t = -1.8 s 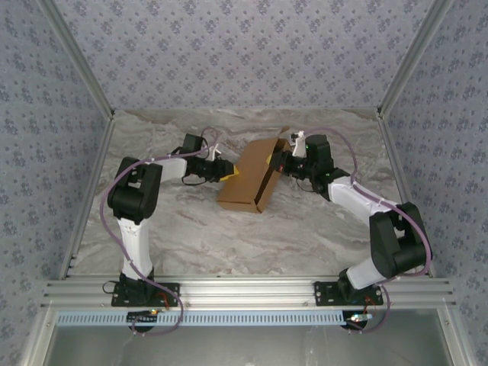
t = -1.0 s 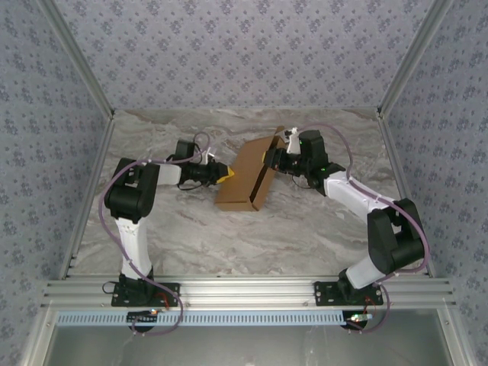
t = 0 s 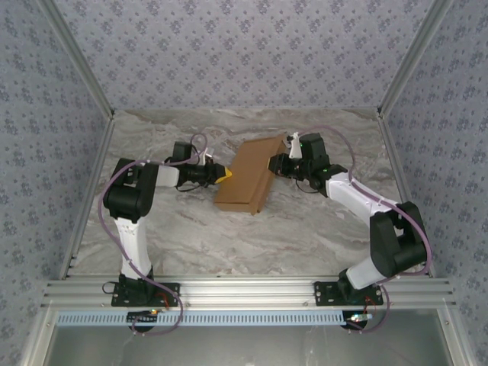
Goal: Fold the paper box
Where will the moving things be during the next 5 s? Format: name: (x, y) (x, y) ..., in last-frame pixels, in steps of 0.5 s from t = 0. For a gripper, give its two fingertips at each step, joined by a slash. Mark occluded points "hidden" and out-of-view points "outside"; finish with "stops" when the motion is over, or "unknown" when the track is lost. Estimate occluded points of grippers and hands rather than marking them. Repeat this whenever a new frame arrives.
brown cardboard box: (249, 174) (247, 172) (246, 170) (244, 170) (242, 169) (241, 169) (240, 169) stops
robot's left gripper: (229, 176)/(229, 175) (228, 177)/(229, 176) (227, 180)/(229, 177) (227, 181)/(230, 178) (225, 182)/(230, 178) (206, 172)/(218, 167) (214, 185)/(237, 188) (217, 184)/(244, 191) (221, 185)/(248, 194) (224, 184)/(244, 191) (220, 184)/(234, 188)
robot's right gripper: (268, 164)/(270, 165) (262, 158)/(262, 159) (255, 155)/(255, 155) (248, 154)/(249, 154) (244, 155)/(244, 155) (241, 154)/(241, 154) (240, 154)/(240, 154) (238, 154)/(239, 154) (237, 152)/(237, 153) (237, 152)/(238, 152) (238, 150)/(245, 151)

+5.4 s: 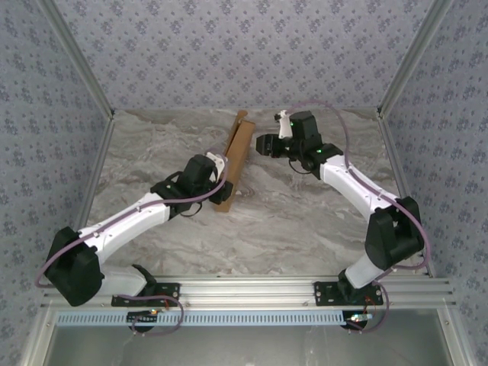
brown cardboard box: (234, 164) (245, 163) (249, 162) (249, 165) stops
robot's left gripper: (218, 181)/(229, 186) (219, 179)/(227, 186) (212, 168)/(216, 177) (213, 172)/(215, 181) (214, 171)/(215, 180) (214, 172)/(215, 180) (213, 172)/(215, 180) (214, 172)/(216, 180) (216, 172)/(218, 180) (216, 172)/(218, 180) (214, 168)/(218, 178)
robot's right gripper: (257, 143)/(267, 143) (291, 132)/(304, 131) (291, 138)/(301, 131) (291, 140)/(297, 132) (289, 141)/(292, 136) (290, 139)/(297, 131) (286, 136)/(288, 131) (284, 135)/(285, 134) (286, 139)/(286, 139) stops

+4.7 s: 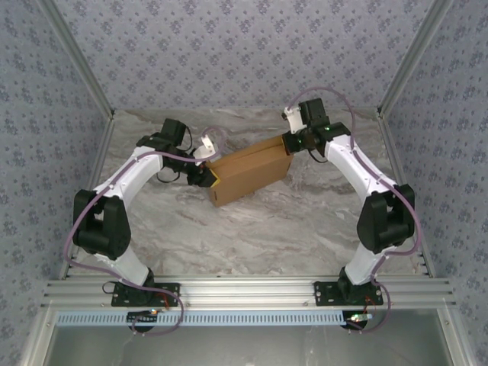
robot's left gripper: (216, 172)/(218, 180) (213, 163)/(218, 174) (212, 153)/(219, 166) (197, 156)/(206, 161) (199, 164)/(201, 164) (202, 161)/(202, 161) (202, 160)/(202, 160) (202, 160)/(202, 160) (203, 162)/(203, 162) (202, 162)/(204, 162) (197, 170)/(205, 169)

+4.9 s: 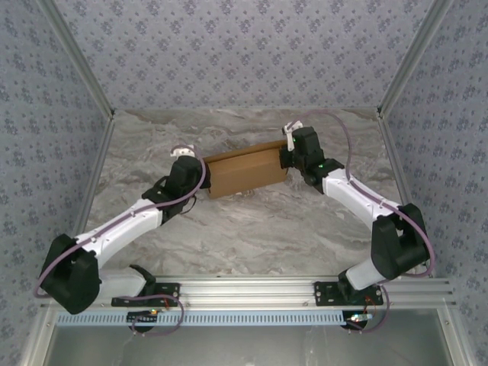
brown cardboard box: (246, 169) (242, 171) (241, 172) (241, 172) (241, 174) (242, 177) (244, 179) stops
robot's left gripper: (199, 168)/(205, 167) (190, 172)/(205, 169) (182, 164)/(199, 156) (191, 164)/(204, 155) (196, 167)/(204, 161) (196, 168)/(205, 162) (199, 170)/(207, 164) (199, 170)/(208, 165) (199, 171)/(208, 165) (199, 173)/(210, 167) (196, 174)/(210, 166)
robot's right gripper: (286, 148)/(286, 148) (281, 150)/(281, 150) (281, 150)/(281, 150) (280, 150)/(281, 150) (280, 153)/(282, 152) (279, 157)/(288, 154) (273, 164)/(288, 159) (279, 154)/(297, 150) (284, 154)/(297, 155) (286, 161)/(296, 161) (286, 161)/(294, 162)

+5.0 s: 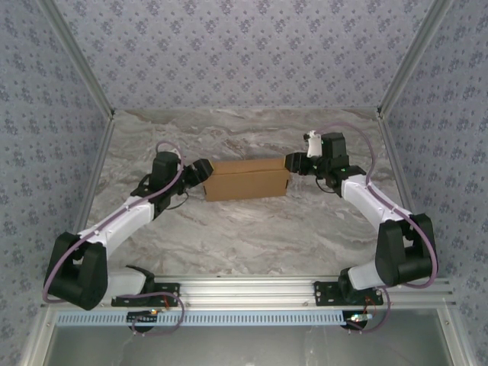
brown cardboard box: (246, 179) (246, 180) (246, 180) (247, 180) (247, 180) (247, 180) (248, 179) (248, 178) (249, 175) (249, 171) (250, 161)
robot's left gripper: (196, 174)/(210, 166) (195, 177)/(210, 169) (199, 180)/(205, 176) (202, 177)/(205, 175) (202, 177)/(205, 174) (202, 176)/(206, 174) (196, 177)/(207, 171) (197, 175)/(208, 170) (203, 175)/(211, 171) (206, 163)/(212, 160) (206, 147)/(213, 144)
robot's right gripper: (285, 161)/(294, 162) (285, 161)/(294, 161) (285, 161)/(294, 161) (281, 160)/(293, 161) (280, 165)/(292, 167) (284, 167)/(290, 169) (283, 165)/(290, 166) (282, 164)/(291, 166) (282, 168)/(291, 169) (283, 155)/(291, 157) (282, 130)/(289, 131)

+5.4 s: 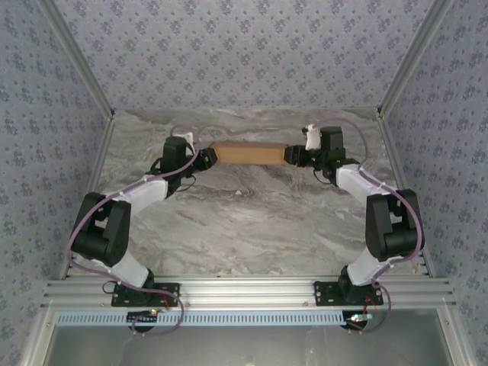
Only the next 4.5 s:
brown cardboard box: (250, 153) (253, 163) (254, 168) stops
robot's left gripper: (208, 156)/(216, 154) (213, 185)/(222, 182) (205, 182)/(221, 179) (156, 173)/(183, 168) (118, 183)/(145, 172) (135, 180)/(161, 176) (136, 176)/(162, 172) stops
robot's right gripper: (283, 152)/(291, 152) (283, 178)/(293, 178) (286, 172)/(302, 172) (321, 158)/(351, 160) (344, 179)/(372, 188) (330, 176)/(357, 179) stops

